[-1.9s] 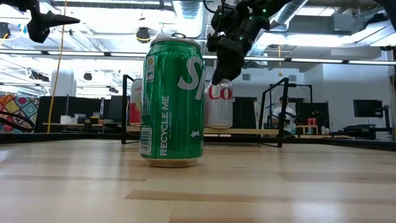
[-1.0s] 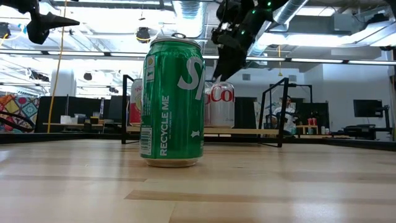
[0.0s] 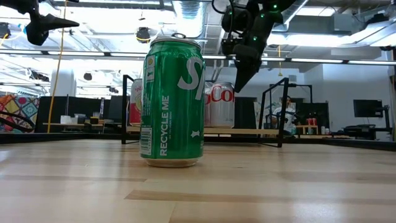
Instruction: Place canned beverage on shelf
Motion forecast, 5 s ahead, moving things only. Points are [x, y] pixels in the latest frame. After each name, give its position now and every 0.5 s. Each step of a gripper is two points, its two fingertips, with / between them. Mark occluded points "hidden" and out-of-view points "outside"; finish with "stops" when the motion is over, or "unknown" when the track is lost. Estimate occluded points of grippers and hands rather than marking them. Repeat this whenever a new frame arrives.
silver Diet Coke can: [222, 105] [214, 105] stops
robot's right gripper: [236, 89]/[236, 90] [225, 84]/[225, 84] [232, 83]/[232, 83] [223, 88]/[223, 88] [218, 87]/[218, 87] [221, 55]/[221, 55] outside/[194, 24] outside/[160, 21] outside/[163, 30] outside/[167, 32] outside/[166, 33]

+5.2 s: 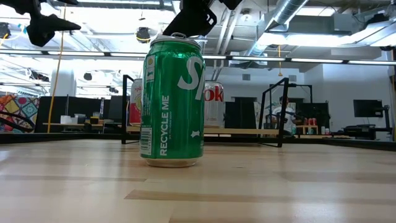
green Sprite can: [173, 101] [172, 101] [170, 103] [169, 108] [167, 110] [164, 110] [163, 110] [163, 110] [163, 110] [163, 110] [194, 73]
robot's left gripper: [82, 24]/[78, 2] [82, 25]/[78, 3] [82, 25]/[79, 3] [92, 24]/[88, 3] [111, 40]/[105, 21] [128, 47]/[118, 23] [148, 43]/[132, 25] [164, 57]/[146, 43] [174, 79]/[160, 72] [173, 90]/[161, 87] [199, 50]/[192, 42]
robot's right gripper: outside/[169, 37] [181, 42]/[165, 73] [179, 71]/[178, 86] [171, 80]/[181, 91] [168, 83]/[181, 93] [158, 75]/[177, 92] [182, 25]/[192, 48] outside outside outside outside

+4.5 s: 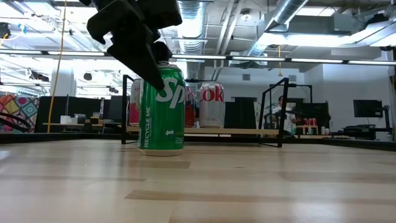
green Sprite can: [163, 110] [194, 73] [225, 44] [249, 53] [248, 84] [245, 97] [243, 100] [241, 103] stops
robot's left gripper: [173, 90]/[161, 87] [199, 50]/[192, 42] [222, 30]/[222, 23] [250, 34]/[248, 29] [253, 69]/[246, 68] [249, 79]/[242, 81] [245, 84]/[236, 86] [246, 83]/[237, 86] [235, 38]/[231, 39] outside outside

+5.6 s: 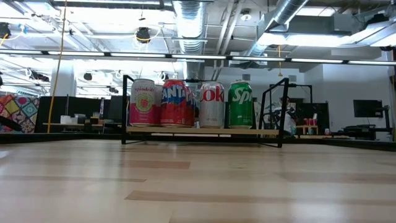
robot's left gripper: outside outside [84, 0]/outside [104, 35]/[95, 6] [109, 62]/[97, 35] [110, 64]/[100, 40] [108, 77]/[100, 53] stops
robot's right gripper: outside outside outside outside/[318, 14] [323, 8]/[314, 29] [317, 24]/[310, 41] [314, 45]/[308, 57] [314, 52]/[308, 62] stops

